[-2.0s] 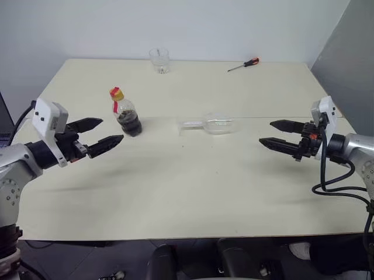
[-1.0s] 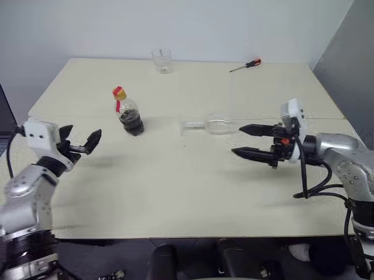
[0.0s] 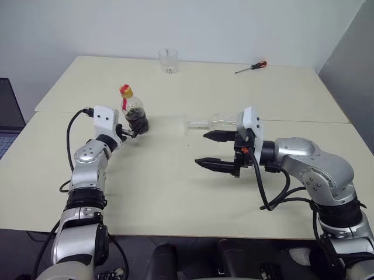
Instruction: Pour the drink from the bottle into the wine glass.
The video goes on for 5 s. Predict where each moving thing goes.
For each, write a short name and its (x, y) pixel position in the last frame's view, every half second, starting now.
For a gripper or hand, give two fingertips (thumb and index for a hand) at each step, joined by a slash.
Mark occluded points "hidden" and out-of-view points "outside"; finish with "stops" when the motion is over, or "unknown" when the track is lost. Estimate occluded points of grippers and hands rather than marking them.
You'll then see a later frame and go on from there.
plastic bottle of dark drink: (135, 112) (141, 108) (141, 109) (140, 110) (140, 110) (141, 110) (144, 110) (164, 124) (189, 140) (193, 143) (193, 142)
yellow bottle cap with red tape: (126, 91) (136, 88) (134, 89) (133, 89) (132, 90) (134, 90) (136, 90) (157, 105) (187, 121) (195, 122) (194, 121)
left gripper: (119, 118)/(143, 121) (130, 108)/(155, 110) (131, 109)/(156, 111) (132, 109)/(157, 112) (131, 107)/(156, 110) (133, 107)/(158, 110) (137, 108)/(154, 109) (159, 118)/(176, 121) (184, 135)/(199, 140) (188, 137)/(203, 143) (188, 137)/(203, 142)
right gripper: (203, 135)/(195, 160) (200, 134)/(191, 159) (204, 132)/(194, 156) (208, 129)/(197, 153) (212, 127)/(199, 151) (219, 129)/(206, 153) (221, 129)/(207, 152) (216, 106)/(197, 127) (205, 109)/(185, 127) (203, 112)/(184, 126) (200, 114)/(185, 123)

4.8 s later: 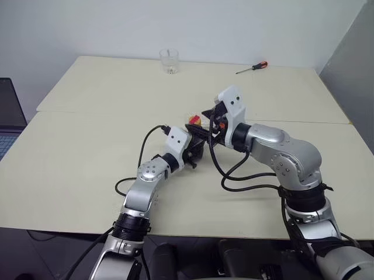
right gripper: (202, 113)/(185, 124) (197, 115)/(186, 122) (193, 117)/(185, 126) (188, 118)/(184, 131) (185, 114)/(183, 133) (209, 113)/(205, 136) (211, 105)/(195, 122) (210, 103)/(187, 118) (207, 106)/(184, 123) (205, 107)/(185, 123) (203, 111)/(190, 124)

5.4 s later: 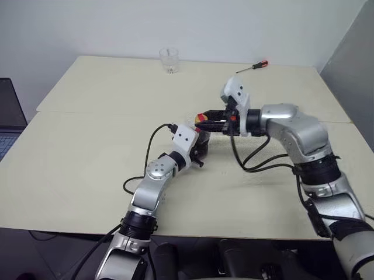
right gripper: (202, 114)/(195, 125) (197, 118)/(193, 131) (198, 117)/(196, 133) (209, 110)/(206, 133) (213, 86)/(194, 105) (206, 93)/(180, 108) (197, 100)/(175, 114) (195, 106)/(177, 113) (196, 107)/(178, 114) (203, 105)/(182, 117) (209, 108)/(188, 122)

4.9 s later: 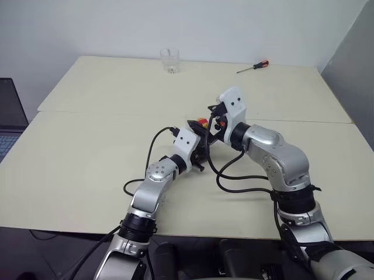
plastic bottle of dark drink: (200, 143) (200, 143) (200, 143) (199, 143) (199, 143) (199, 143) (199, 143) (199, 143) (200, 143) (197, 142) (181, 138)
yellow bottle cap with red tape: (202, 124) (202, 124) (201, 124) (200, 124) (199, 124) (199, 123) (199, 123) (200, 123) (200, 125) (195, 133) hidden
left gripper: (194, 138)/(210, 143) (193, 138)/(209, 143) (193, 138)/(209, 143) (192, 137)/(208, 143) (192, 136)/(208, 142) (192, 136)/(208, 142) (192, 136)/(208, 142) (192, 137)/(209, 142) (193, 137)/(209, 143) (190, 137)/(206, 142) (173, 133)/(190, 137)
right gripper: (207, 107)/(187, 121) (213, 111)/(193, 125) (219, 118)/(199, 134) (215, 108)/(194, 124) (211, 90)/(191, 108) (196, 97)/(175, 113) (201, 104)/(181, 119) (203, 104)/(182, 118) (212, 110)/(193, 127) (218, 113)/(201, 131) (227, 109)/(210, 126)

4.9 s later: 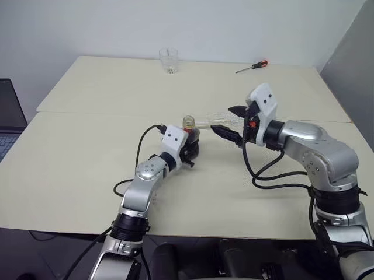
plastic bottle of dark drink: (189, 140) (146, 131) (127, 124) (125, 125) (125, 125) (124, 125) (124, 125) (121, 125) stops
left gripper: (182, 135)/(199, 139) (138, 128)/(155, 129) (119, 123)/(136, 123) (113, 135)/(141, 136) (109, 150)/(138, 154) (109, 149)/(132, 161) (122, 148)/(145, 163) (130, 144)/(151, 159) (136, 144)/(157, 159) (140, 145)/(160, 159) (142, 145)/(161, 161)
right gripper: (227, 109)/(210, 127) (227, 108)/(211, 126) (223, 114)/(206, 131) (221, 115)/(205, 132) (219, 122)/(203, 137) (217, 125)/(200, 134) (212, 125)/(188, 125) (220, 125)/(195, 122) (215, 128)/(189, 125) (213, 129)/(186, 129) (219, 118)/(192, 117)

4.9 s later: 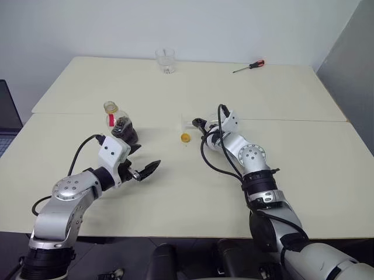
clear wine glass: (212, 123) (210, 118) (212, 104) (209, 93) (222, 116) (230, 126) stops
left gripper: (141, 145)/(161, 160) (144, 146)/(163, 161) (144, 144)/(164, 159) (144, 143)/(164, 157) (145, 144)/(164, 157) (146, 141)/(165, 155) (146, 142)/(166, 155) (147, 142)/(166, 156) (147, 142)/(166, 155) stops
right gripper: (220, 121)/(193, 121) (219, 105)/(191, 102) (219, 109)/(192, 107) (212, 101)/(185, 97) (225, 113)/(200, 110) (234, 118)/(211, 116) (237, 119)/(212, 115) (238, 116)/(212, 111) (239, 113)/(215, 116) (241, 106)/(220, 105) (258, 104)/(239, 86)
human hand: outside outside outside (296, 92)/(283, 82) (255, 117)/(243, 105) (243, 125)/(230, 114) outside outside outside outside outside

